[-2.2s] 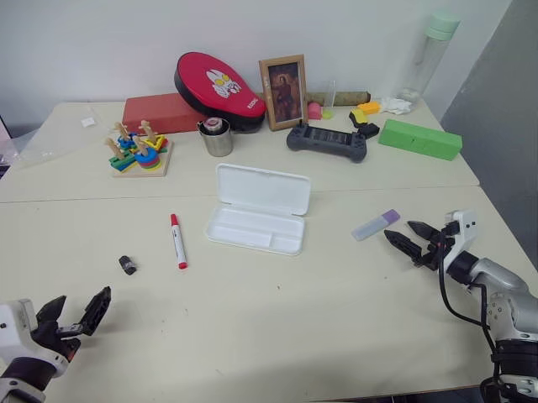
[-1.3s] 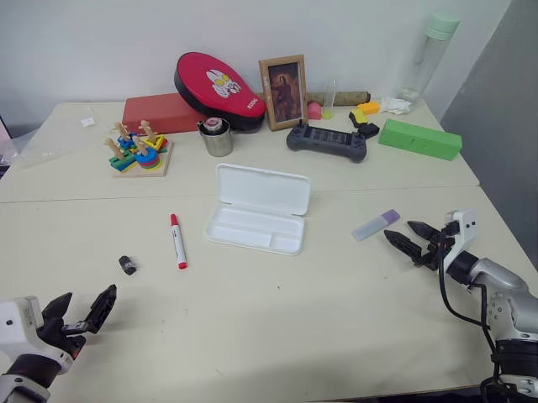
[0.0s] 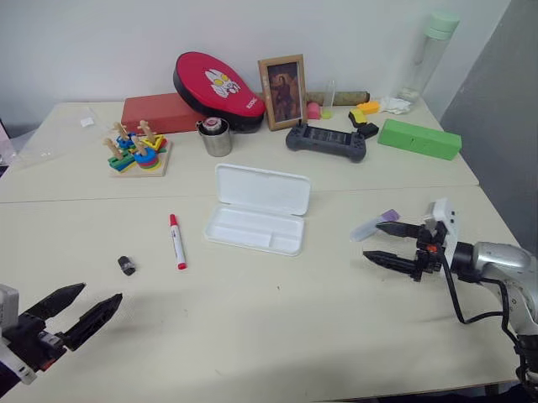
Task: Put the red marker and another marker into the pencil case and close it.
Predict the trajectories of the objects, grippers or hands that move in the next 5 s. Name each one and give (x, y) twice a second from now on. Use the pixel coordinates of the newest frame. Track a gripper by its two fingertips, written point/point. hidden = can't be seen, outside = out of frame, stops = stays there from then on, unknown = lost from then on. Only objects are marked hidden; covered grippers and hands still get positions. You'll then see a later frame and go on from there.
white plastic pencil case: (259, 209) (259, 209) (259, 209) (259, 209) (259, 209) (251, 213) (246, 217) (247, 214) (245, 216) (243, 225) (247, 234)
left gripper: (86, 284)/(122, 294) (113, 271)/(146, 292) (138, 258)/(167, 287) (136, 257)/(166, 285) (134, 256)/(166, 283) (135, 255)/(167, 280) (136, 253)/(168, 277) (136, 251)/(169, 274) (137, 248)/(170, 271) (138, 245)/(171, 267) (138, 244)/(171, 266)
right gripper: (375, 225)/(362, 253) (332, 235)/(326, 270) (294, 243)/(293, 281) (286, 240)/(285, 275) (285, 243)/(284, 261) (285, 246)/(285, 258) (284, 246)/(286, 258) (285, 245)/(286, 252) (285, 247)/(287, 252) (288, 255)/(289, 259) (294, 265)/(295, 269)

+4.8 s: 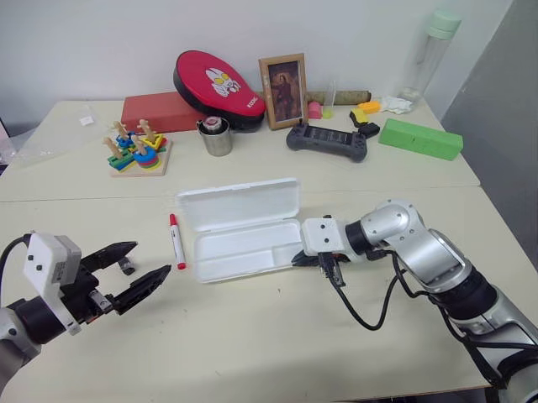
white plastic pencil case: (244, 230) (252, 241) (261, 251) (265, 259) stops
left gripper: (138, 243)/(171, 265) (138, 244)/(171, 266) (139, 244)/(171, 267) (138, 240)/(170, 264) (138, 241)/(169, 263) (142, 245)/(174, 267) (141, 243)/(178, 260) (143, 234)/(184, 247) (149, 226)/(193, 234) (157, 232)/(201, 234) (160, 237)/(203, 238)
right gripper: (292, 260)/(293, 264) (298, 271)/(299, 276) (305, 282)/(306, 287) (306, 284)/(308, 295) (303, 264)/(309, 303) (306, 235)/(310, 278) (316, 226)/(318, 269) (320, 220)/(322, 265) (323, 218)/(325, 264) stops

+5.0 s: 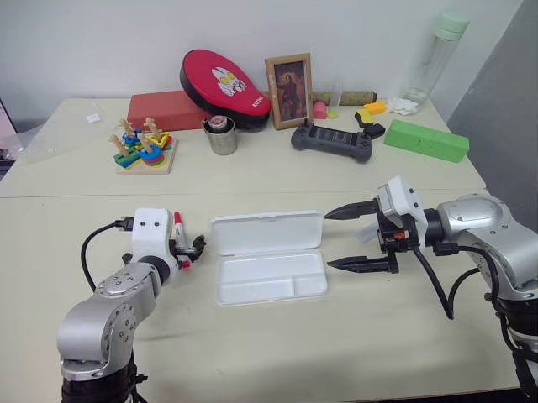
red and white marker: (181, 240) (181, 240) (180, 239) (165, 230) (134, 208) (211, 186) (252, 249) (266, 253) (280, 254) (279, 257) (278, 260)
left gripper: (160, 237)/(203, 238) (162, 237)/(203, 237) (171, 240)/(190, 239) (159, 233)/(171, 233) (129, 212)/(141, 214) (205, 186)/(214, 196) (246, 244)/(250, 257) (263, 249)/(265, 260) (278, 249)/(281, 259) (264, 234)/(273, 259) (245, 213)/(261, 257)
right gripper: (324, 217)/(327, 264) (322, 214)/(324, 262) (321, 214)/(324, 262) (322, 216)/(325, 265) (323, 222)/(329, 272) (323, 222)/(329, 271) (329, 228)/(335, 275) (330, 226)/(337, 274) (330, 223)/(336, 271) (333, 221)/(338, 268) (338, 219)/(342, 264)

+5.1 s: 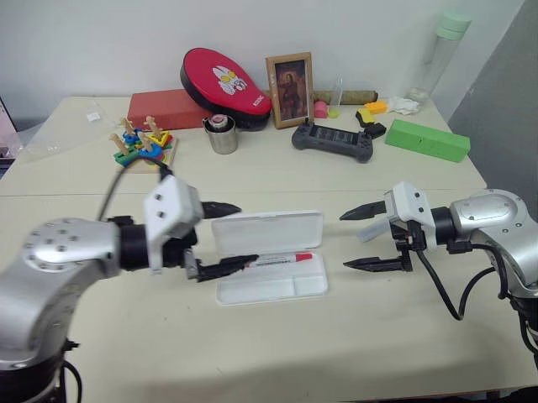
flat purple marker: (379, 227) (378, 226) (376, 225) (375, 225) (373, 225) (370, 225) (370, 227) (370, 229) (369, 225) (368, 219) (371, 219)
left gripper: (241, 209)/(259, 256) (206, 217)/(226, 271) (216, 229)/(235, 288) (223, 235)/(240, 296) (223, 231)/(242, 291) (224, 228)/(243, 286) (224, 226)/(244, 283) (225, 224)/(245, 280) stops
right gripper: (339, 218)/(343, 264) (358, 208)/(360, 246) (364, 213)/(367, 243) (364, 216)/(365, 238) (363, 219)/(363, 234) (361, 220)/(360, 232) (359, 218)/(361, 241) (358, 217)/(363, 249) (364, 206)/(365, 238) (367, 199)/(366, 231) (370, 209)/(369, 230)

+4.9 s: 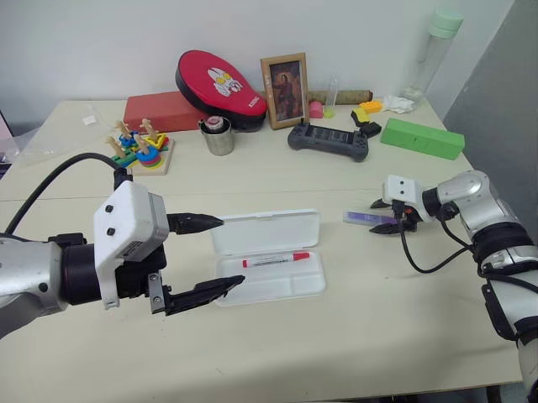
flat purple marker: (371, 219) (371, 220) (367, 219) (342, 234) (272, 253) (244, 256) (249, 285) (246, 285) (250, 290) stops
left gripper: (224, 222)/(245, 277) (224, 220)/(245, 274) (217, 217)/(239, 270) (174, 238)/(199, 288) (167, 238)/(192, 286) (160, 240)/(183, 287) (157, 238)/(177, 286) (161, 237)/(180, 286) (162, 233)/(182, 284) (166, 239)/(191, 282) (114, 232)/(159, 255)
right gripper: (370, 207)/(369, 231) (372, 213)/(370, 228) (367, 212)/(367, 226) (340, 224)/(345, 243) (274, 243)/(277, 264) (251, 249)/(250, 269) (253, 277)/(254, 296) (249, 278)/(250, 296) (250, 275)/(256, 306) (258, 234)/(263, 277) (299, 222)/(310, 269)

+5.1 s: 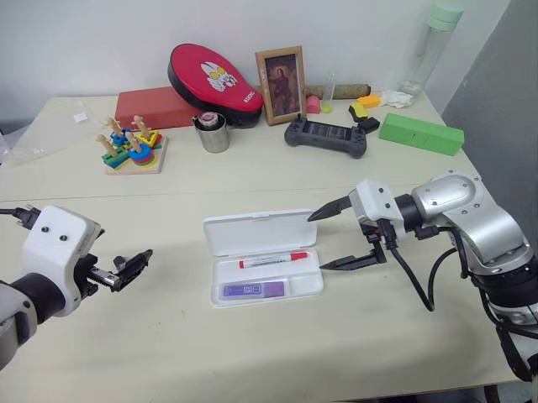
small black and grey cylinder: (121, 266) (124, 263) (126, 262) (124, 263) (119, 256) (127, 224) (204, 216) (261, 274) (296, 269) (308, 276) (309, 284)
left gripper: (103, 231)/(152, 250) (97, 250)/(145, 249) (104, 262)/(142, 254) (111, 262)/(135, 256) (112, 257)/(127, 254) (122, 221)/(134, 222) (204, 210)/(213, 217) (264, 269)/(267, 278) (298, 265)/(301, 274) (311, 271)/(314, 280) (314, 266)/(319, 287)
right gripper: (307, 220)/(319, 268) (304, 211)/(319, 259) (304, 209)/(317, 257) (304, 207)/(316, 256) (307, 210)/(320, 259) (321, 222)/(337, 269) (334, 223)/(350, 268) (335, 222)/(351, 266) stops

